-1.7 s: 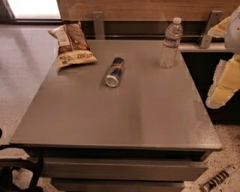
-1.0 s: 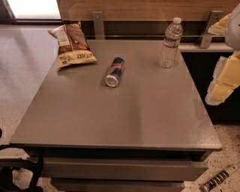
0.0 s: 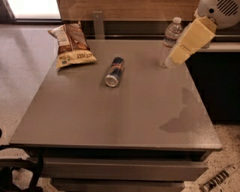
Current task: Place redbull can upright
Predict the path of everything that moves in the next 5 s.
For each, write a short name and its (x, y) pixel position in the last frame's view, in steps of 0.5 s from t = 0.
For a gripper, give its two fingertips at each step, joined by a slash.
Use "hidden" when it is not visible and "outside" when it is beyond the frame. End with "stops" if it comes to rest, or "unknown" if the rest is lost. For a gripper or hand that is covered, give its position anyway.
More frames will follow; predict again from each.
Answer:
robot gripper with yellow fingers: (169, 65)/(195, 15) (150, 54)/(192, 23) (141, 46)/(190, 30) (133, 40)/(187, 32) (119, 39)/(174, 34) (105, 45)/(161, 40) (97, 50)/(154, 45) (91, 55)/(146, 50) (89, 60)/(142, 57) (89, 63)/(141, 62) (89, 62)/(139, 62)

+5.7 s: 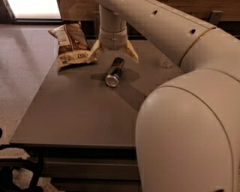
blue and silver Red Bull can: (115, 72) (115, 72) (115, 72) (115, 72) (114, 71) (113, 71) (114, 67) (117, 61) (121, 54) (120, 46) (118, 39)
robot gripper with yellow fingers: (89, 62)/(138, 62) (89, 61)/(136, 64) (92, 64)/(135, 67) (101, 68)/(130, 71) (106, 70)/(123, 71) (107, 70)/(122, 71) (107, 66)/(122, 67) (109, 59)/(125, 60) (112, 50)/(128, 51) (111, 42)/(127, 41) (107, 37)/(124, 33)

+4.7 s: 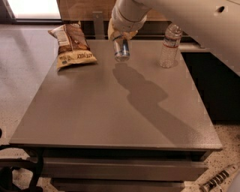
blue and silver Red Bull can: (120, 43) (117, 38) (116, 36) (116, 35) (118, 37) (117, 36) (115, 36) (115, 39) (115, 41) (114, 46) (111, 50)
robot gripper with yellow fingers: (111, 39)/(127, 37) (106, 37)/(123, 32) (105, 35)/(120, 29) (105, 34)/(118, 27) (106, 36)/(118, 27) (106, 35)/(117, 27) (105, 35)/(114, 27) (105, 38)/(114, 29) (106, 41)/(114, 31) (105, 46)/(113, 36) (102, 50)/(110, 40)

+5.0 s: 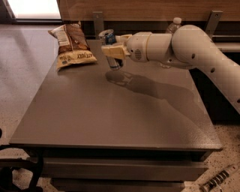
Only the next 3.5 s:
blue and silver Red Bull can: (111, 50) (107, 51) (104, 53) (108, 57) (112, 60) (116, 61) stops
robot gripper with yellow fingers: (102, 50)/(110, 40) (98, 51)/(106, 41) (95, 53)/(104, 44) (99, 57)/(108, 47) (104, 61)/(113, 51) (109, 62)/(118, 53) (108, 62)/(118, 53) (105, 67)/(119, 51)

